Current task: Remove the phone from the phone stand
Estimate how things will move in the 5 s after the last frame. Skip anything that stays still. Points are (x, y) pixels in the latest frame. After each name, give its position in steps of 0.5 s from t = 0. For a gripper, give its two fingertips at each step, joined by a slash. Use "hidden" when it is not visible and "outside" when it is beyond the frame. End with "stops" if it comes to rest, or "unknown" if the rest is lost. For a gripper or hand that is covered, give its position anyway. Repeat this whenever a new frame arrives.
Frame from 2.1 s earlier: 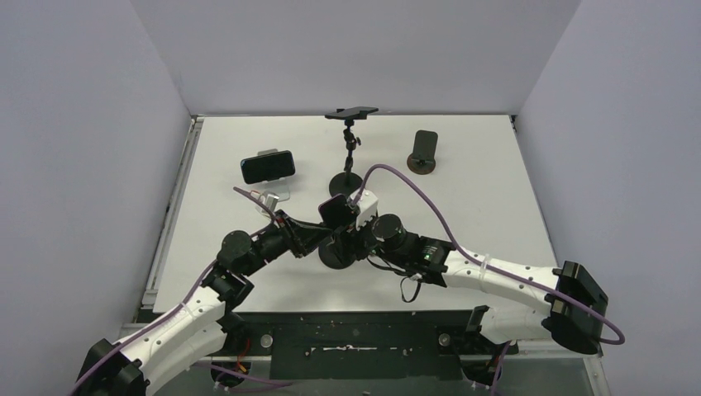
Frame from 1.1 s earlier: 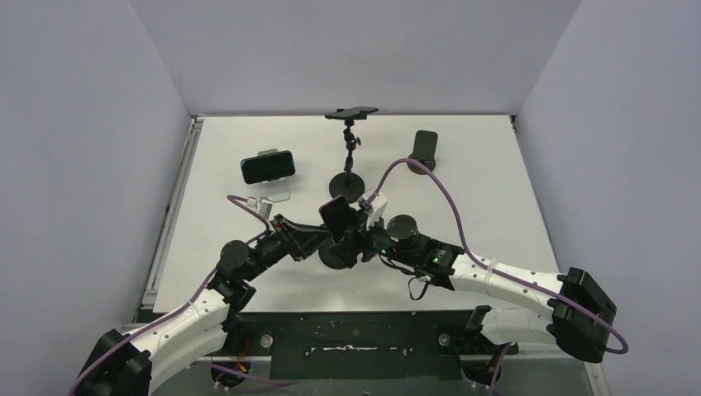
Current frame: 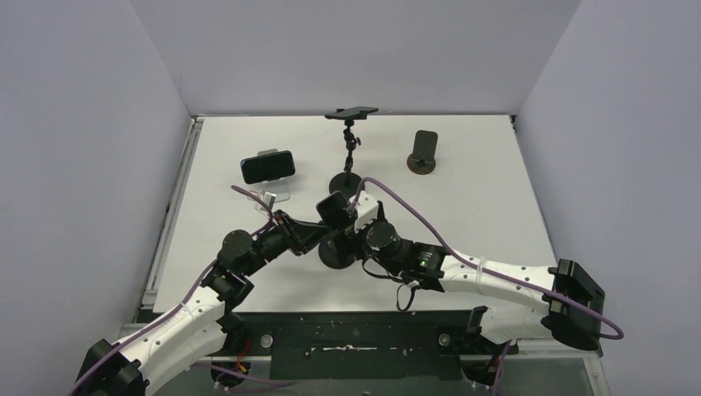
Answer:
purple-edged black phone: (338, 218) (338, 218) (337, 218) (348, 212) (352, 211) (344, 214) stops
robot's left gripper: (327, 226)/(330, 227) (327, 226)/(330, 227) (325, 228)/(328, 229) (322, 234)/(323, 235) (316, 225)/(328, 229) (326, 214)/(340, 219) (333, 220)/(338, 223) (329, 225)/(331, 227) (329, 228)/(329, 228) (321, 210)/(335, 218) (316, 217)/(335, 217)
robot's right gripper: (330, 242)/(358, 222) (332, 240)/(353, 223) (330, 242)/(351, 225) (341, 233)/(362, 220) (340, 234)/(361, 221) (334, 239)/(355, 224) stops

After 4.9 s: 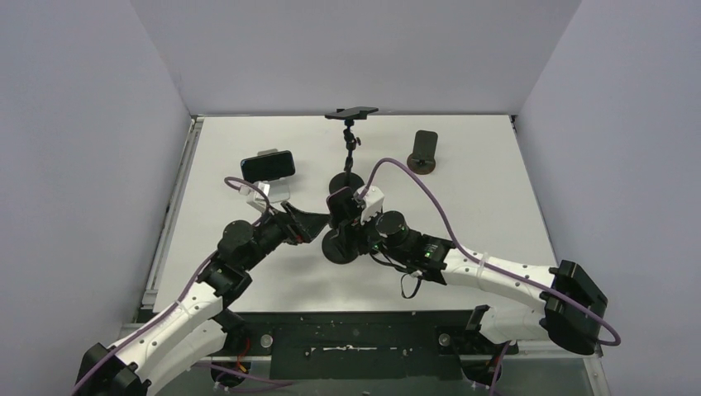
robot's left gripper: (313, 216)/(330, 215) (324, 213)/(338, 216) (336, 221)/(341, 223) stops

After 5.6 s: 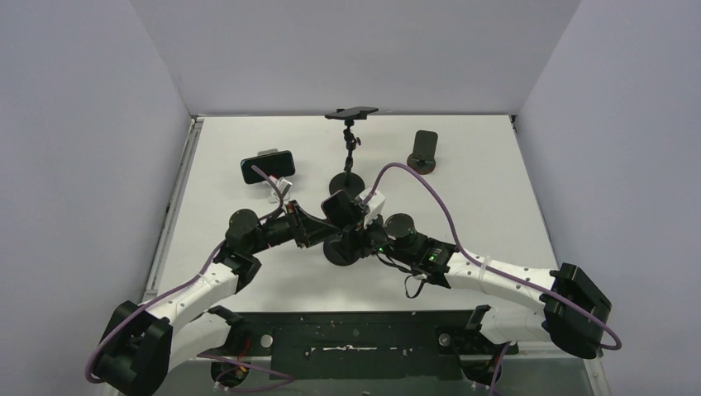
purple-edged black phone: (344, 213) (346, 213) (346, 215) (344, 219) (350, 215) (382, 195) (412, 198) (403, 206) (401, 205) (401, 205) (404, 195)
robot's left gripper: (336, 226)/(338, 228) (330, 228)/(335, 230) (331, 226)/(334, 229) (331, 223)/(332, 224) (321, 223)/(329, 225) (297, 208)/(312, 212) (287, 208)/(305, 212) (289, 208)/(307, 214) stops
robot's right gripper: (333, 241)/(350, 225) (334, 241)/(351, 225) (333, 242)/(350, 226) (332, 248)/(348, 233) (333, 254)/(346, 237) (378, 203)/(400, 192) (402, 220)/(425, 216) (399, 223)/(420, 218) (398, 222)/(419, 217) (398, 222)/(419, 217) (400, 227)/(422, 223)

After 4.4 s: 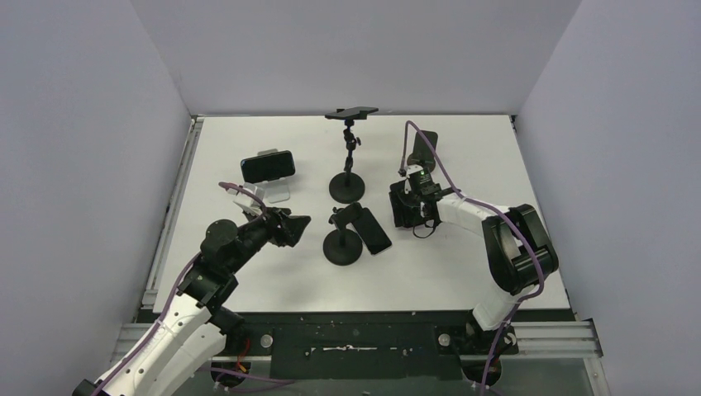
purple-edged black phone: (401, 205) (403, 197) (407, 179) (412, 188) (409, 188) (399, 195) (373, 211) (365, 223) (383, 205) (412, 206) (405, 206)
robot's left gripper: (291, 210)/(308, 216) (293, 210)/(310, 217) (294, 167)/(313, 175) (368, 168)/(380, 179) (391, 180)/(405, 190) (395, 188)/(397, 189) (363, 199)/(365, 200) (352, 217)/(352, 219) (303, 178)/(322, 199) (278, 199)/(304, 216) (304, 217)/(326, 238)
robot's right gripper: (398, 222)/(419, 217) (399, 225)/(421, 220) (394, 202)/(420, 194) (392, 215)/(415, 196) (388, 216)/(410, 197) (381, 226)/(404, 201) (371, 240)/(389, 207) (362, 237)/(361, 227) (389, 190)/(391, 187) (408, 215)/(411, 215) (403, 207)/(405, 207)

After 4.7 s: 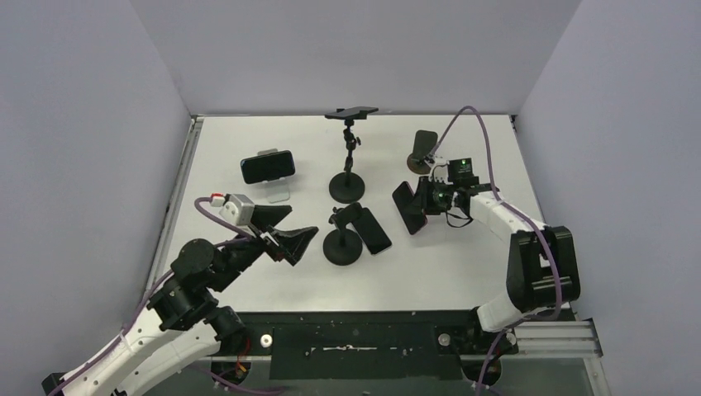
purple-edged black phone: (410, 208) (402, 205) (394, 209) (392, 216) stops
short black clamp stand with round base: (343, 234) (343, 234) (343, 234) (343, 234) (343, 234) (343, 234) (343, 234) (347, 234) (367, 210) (409, 167) (456, 150)
robot's left gripper: (293, 207)/(317, 226) (303, 219)/(325, 241) (306, 222)/(327, 244) (306, 220)/(326, 243) (302, 218)/(324, 239) (305, 220)/(326, 239) (304, 219)/(327, 237) (303, 218)/(326, 236) (298, 216)/(322, 232) stops
robot's right gripper: (407, 211)/(409, 211) (399, 210)/(402, 210) (395, 211)/(397, 212) (389, 220)/(398, 220) (401, 208)/(423, 209) (354, 216)/(373, 201) (357, 207)/(365, 202) (358, 207)/(360, 206) (368, 176)/(370, 174) (435, 133)/(439, 133) (488, 116)/(492, 117)

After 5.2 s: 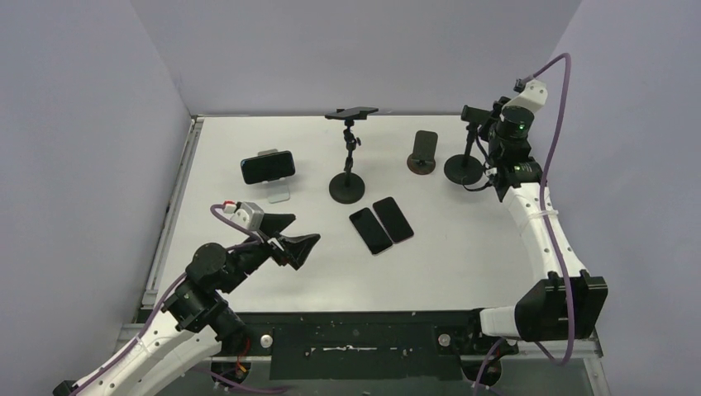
robot's left gripper: (296, 215)/(319, 233) (297, 215)/(320, 232) (296, 215)/(320, 231) (275, 206)/(305, 211) (268, 196)/(293, 185) (261, 184)/(280, 169) (226, 187)/(230, 167) (237, 183)/(237, 170) (247, 174)/(247, 165) stops
robot's right gripper: (490, 116)/(494, 117) (485, 119)/(489, 120) (475, 121)/(490, 125) (451, 99)/(482, 109) (390, 183)/(412, 182) (394, 207)/(414, 202) (392, 214)/(411, 206) (392, 217)/(411, 207) (394, 215)/(414, 205) stops

